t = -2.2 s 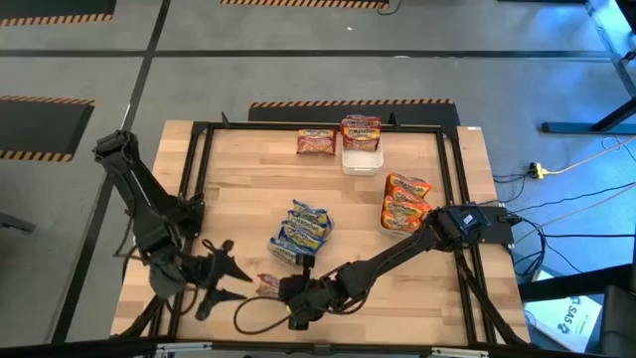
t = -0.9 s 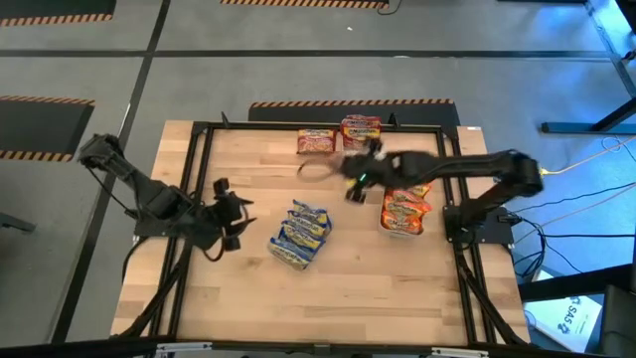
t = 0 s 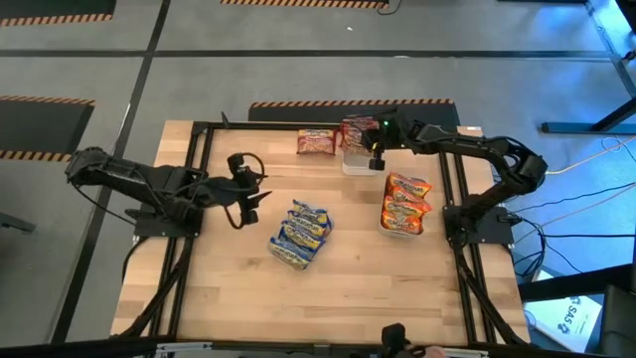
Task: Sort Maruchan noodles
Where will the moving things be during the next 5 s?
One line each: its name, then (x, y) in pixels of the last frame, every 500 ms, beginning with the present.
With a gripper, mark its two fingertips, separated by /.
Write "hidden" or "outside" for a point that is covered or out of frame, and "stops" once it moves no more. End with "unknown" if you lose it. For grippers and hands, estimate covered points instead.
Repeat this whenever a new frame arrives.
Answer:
red Maruchan noodle packet: (357, 136) (361, 134) (361, 136) (362, 137) (363, 138) (364, 140) (365, 143) (366, 147) stops
red Maruchan noodle packet: (316, 142) (316, 142) (316, 142) (316, 142) (316, 142) (316, 142) (316, 142) (316, 142) (317, 149) (309, 166) (305, 174)
robot's left gripper: (269, 177)/(272, 191) (271, 177)/(274, 191) (271, 177)/(274, 191) (271, 177)/(274, 191) (273, 172)/(277, 186) (274, 163)/(279, 177) (289, 153)/(295, 165) (308, 132)/(315, 141) (316, 142)/(323, 150) (309, 167)/(311, 177) (302, 166)/(303, 178)
robot's right gripper: (360, 142)/(360, 141) (365, 143)/(365, 142) (369, 145)/(369, 144) (366, 145)/(366, 144) (368, 145)/(371, 132) (367, 146)/(373, 127) (367, 144)/(373, 126) (360, 146)/(367, 128) (349, 165)/(351, 147) (349, 168)/(351, 149) (345, 170)/(348, 152)

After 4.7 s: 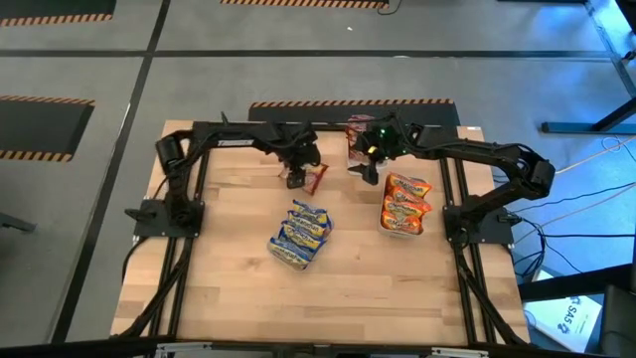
red Maruchan noodle packet: (304, 175) (305, 173) (297, 172) (299, 173) (297, 174) (293, 176) (289, 179) (285, 181) (288, 184) (291, 187) (293, 187)
robot's left gripper: (305, 167)/(305, 178) (295, 170)/(298, 181) (285, 173)/(289, 183) (287, 174)/(290, 186) (284, 173)/(286, 184) (283, 184)/(285, 196) (274, 161)/(280, 172) (273, 156)/(279, 162) (282, 169)/(286, 174) (282, 178)/(286, 183) (286, 182)/(287, 183)
robot's right gripper: (348, 168)/(350, 150) (335, 166)/(339, 150) (313, 166)/(320, 154) (308, 166)/(317, 156) (305, 179)/(313, 169) (298, 188)/(304, 176) (298, 189)/(303, 176) stops

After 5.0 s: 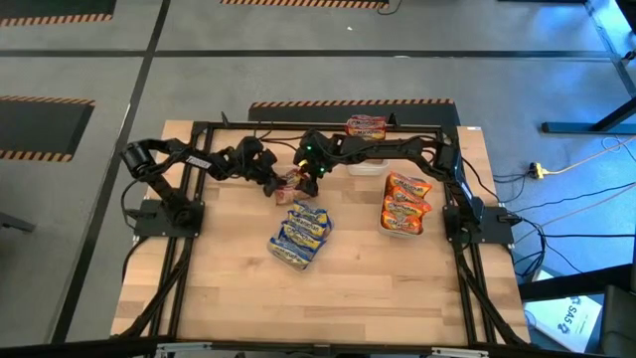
red Maruchan noodle packet: (293, 187) (293, 183) (295, 181) (296, 178) (297, 176) (313, 165) (345, 152) (361, 153) (365, 154) stops
robot's left gripper: (286, 182)/(287, 183) (289, 176)/(289, 176) (291, 174)/(291, 174) (294, 177)/(294, 177) (294, 172)/(295, 174) (287, 164)/(289, 171) stops
robot's right gripper: (295, 190)/(298, 175) (298, 182)/(301, 166) (293, 176)/(296, 158) (293, 185)/(295, 168) (295, 180)/(296, 176) (309, 169)/(309, 166) (350, 148)/(351, 145) (363, 154)/(364, 152) (370, 155)/(370, 152) (366, 164)/(366, 162) (368, 163)/(370, 153)

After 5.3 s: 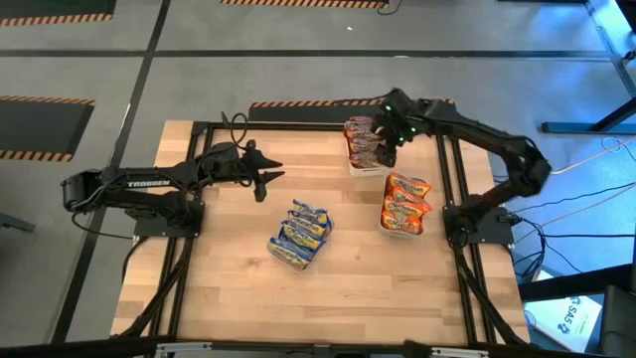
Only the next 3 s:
robot's left gripper: (283, 165)/(285, 172) (285, 180)/(285, 180) (269, 186)/(269, 186) (257, 190)/(257, 190) stops
robot's right gripper: (374, 153)/(377, 141) (383, 160)/(384, 159) (403, 166)/(404, 165) (402, 173)/(402, 173) (399, 183)/(399, 183) (398, 189)/(398, 189) (398, 189)/(398, 189)

